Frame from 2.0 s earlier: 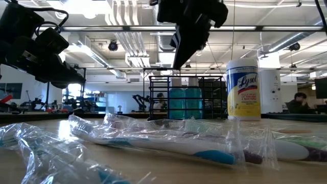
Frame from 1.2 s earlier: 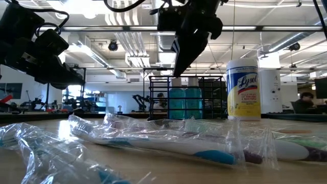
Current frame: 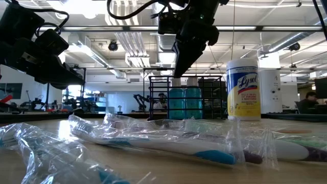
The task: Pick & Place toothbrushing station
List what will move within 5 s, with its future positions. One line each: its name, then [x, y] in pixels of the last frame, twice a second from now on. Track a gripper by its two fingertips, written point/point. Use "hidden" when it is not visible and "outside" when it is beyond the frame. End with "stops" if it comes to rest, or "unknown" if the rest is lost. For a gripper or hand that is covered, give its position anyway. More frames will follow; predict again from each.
wrapped blue toothbrush: [57, 156] [57, 156] [57, 156] [57, 156] [57, 156] [57, 156] [57, 156] [57, 156] [57, 156] [56, 157] [65, 150]
robot's left gripper: [83, 81]/[82, 80] [82, 81]/[82, 80] [82, 81]/[82, 81] [82, 82]/[81, 81] [83, 81]/[82, 81] [85, 81]/[85, 80] [79, 64]/[79, 64] [54, 51]/[51, 50] [55, 74]/[1, 73] [51, 122]/outside [43, 141]/[14, 150]
robot's right gripper: [175, 79]/[175, 79] [175, 78]/[175, 78] [176, 74]/[176, 74] outside outside [240, 6]/[240, 6] [234, 28]/[234, 28] [232, 19]/[232, 19] [232, 18]/[232, 18] [221, 16]/[221, 16] [208, 21]/[208, 21]

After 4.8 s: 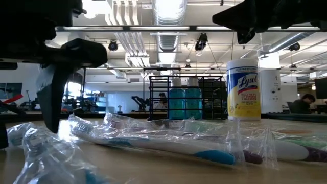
wrapped blue toothbrush: [54, 159] [82, 135] [110, 102] [134, 31] [162, 2] [172, 6] [169, 14] [170, 18] [187, 10] [200, 28] [209, 43]
robot's left gripper: [55, 136]/[8, 150] [35, 140]/[32, 141] [72, 73]/[70, 74] [105, 9]/[104, 10] outside outside outside outside outside outside outside
robot's right gripper: [212, 20]/[212, 20] [208, 21]/[208, 21] [209, 2]/[209, 2] [193, 22]/[193, 22] outside/[167, 4] outside/[141, 17] [138, 3]/[138, 6] [142, 0]/[142, 2] outside [200, 5]/[200, 5] [207, 37]/[207, 37]

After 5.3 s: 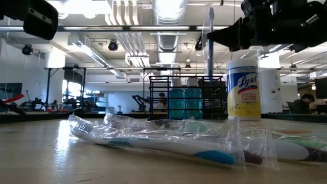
wrapped blue toothbrush: [210, 43] [208, 49] [205, 60] [204, 72] [204, 76] stops
robot's left gripper: outside outside outside outside outside outside [50, 3]/[48, 2] [51, 1]/[50, 0] [49, 13]/[47, 12] [49, 13]/[47, 12] [49, 8]/[48, 7]
robot's right gripper: [207, 36]/[206, 36] [208, 31]/[207, 31] [200, 52]/[200, 52] [198, 67]/[198, 68] [199, 60]/[198, 63] [220, 2]/[213, 14] outside/[271, 10] outside outside outside outside

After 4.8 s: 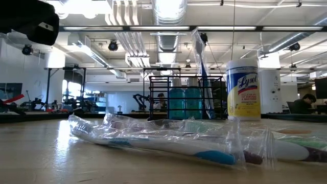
wrapped blue toothbrush: hidden hidden [313, 125] [313, 125] [313, 125] [285, 86] [258, 48] [230, 9] [196, 4] [178, 4] [175, 5]
robot's left gripper: [50, 6]/[48, 5] [49, 10]/[48, 9] [49, 12]/[48, 12] [46, 11]/[44, 10] [46, 12]/[44, 11] [46, 11]/[44, 10] outside outside outside outside outside
robot's right gripper: outside [322, 137]/[322, 137] [285, 114]/[285, 114] [296, 80]/[294, 83] outside [324, 137]/[323, 137] [246, 51]/[246, 51] outside outside outside outside

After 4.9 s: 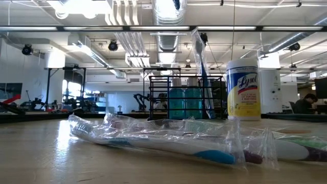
wrapped blue toothbrush: [177, 4] [166, 13] [156, 22] [145, 32] [158, 46] [158, 63] [159, 73] [157, 81] [156, 79] stops
robot's left gripper: outside outside outside [150, 28]/[150, 28] [166, 43]/[166, 42] [164, 65]/[164, 65] [165, 70]/[165, 69] [162, 62]/[163, 57] [116, 19]/[106, 6] [76, 17]/[75, 17] [78, 33]/[78, 33]
robot's right gripper: outside outside outside [233, 14]/[233, 14] [237, 25]/[237, 25] [237, 22]/[237, 22] [237, 20]/[237, 20] [237, 21]/[237, 21] stops

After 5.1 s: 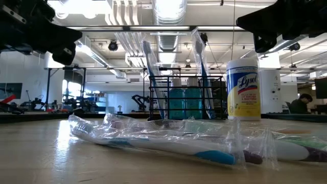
wrapped green toothbrush: [289, 137] [289, 137] [289, 137] [289, 137] [289, 137] [289, 137] [287, 136] [251, 19] [198, 6] [178, 12] [176, 11]
robot's left gripper: [79, 33]/[78, 33] [79, 35]/[78, 34] [79, 42]/[78, 42] [78, 42]/[78, 42] [78, 43]/[78, 42] [78, 43]/[77, 42] [79, 42]/[78, 41] [74, 18]/[74, 18] outside outside outside
robot's right gripper: [237, 23]/[237, 23] [231, 39]/[231, 39] [249, 57]/[249, 57] [274, 100]/[264, 101] [283, 132]/[270, 127] [286, 143]/[276, 138] [279, 138]/[278, 138] [215, 5]/[215, 5] outside outside outside

